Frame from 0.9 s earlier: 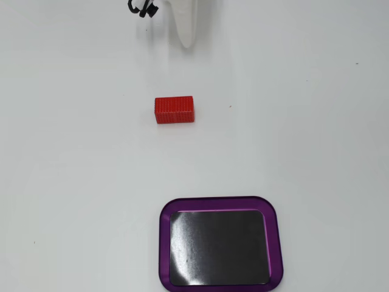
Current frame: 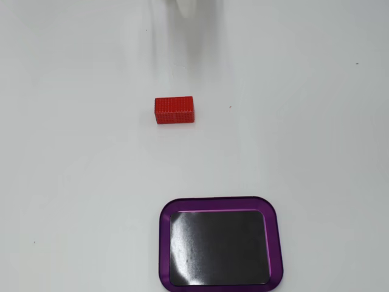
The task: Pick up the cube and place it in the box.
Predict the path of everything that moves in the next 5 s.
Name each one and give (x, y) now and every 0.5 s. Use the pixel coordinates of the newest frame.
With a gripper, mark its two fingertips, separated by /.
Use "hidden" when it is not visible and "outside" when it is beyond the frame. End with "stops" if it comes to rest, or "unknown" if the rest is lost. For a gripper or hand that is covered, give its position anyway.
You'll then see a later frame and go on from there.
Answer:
red rectangular block: (174, 110) (174, 110) (174, 110) (175, 105) (175, 99) (202, 112) (246, 137) (260, 165) (255, 194) (251, 221) (248, 246)
white robot gripper: (186, 17)/(187, 15) (182, 89)/(182, 74) (187, 126)/(184, 99) (180, 120)/(179, 96) (174, 115)/(173, 92) (200, 128)/(197, 105) (247, 153)/(241, 130) (262, 182)/(255, 157) (255, 213)/(251, 187) (257, 205)/(252, 179) (265, 172)/(257, 147)

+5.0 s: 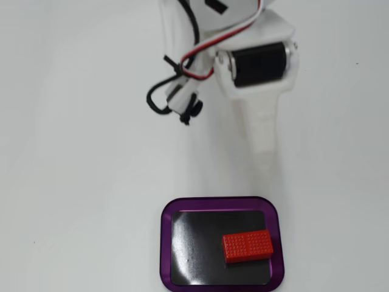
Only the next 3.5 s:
white robot gripper: (265, 172)/(257, 147) (222, 87)/(219, 67) (197, 40)/(196, 25) (199, 49)/(198, 40) (196, 52)/(195, 47) (188, 51)/(189, 47) (181, 50)/(184, 47) (181, 50)/(184, 47)

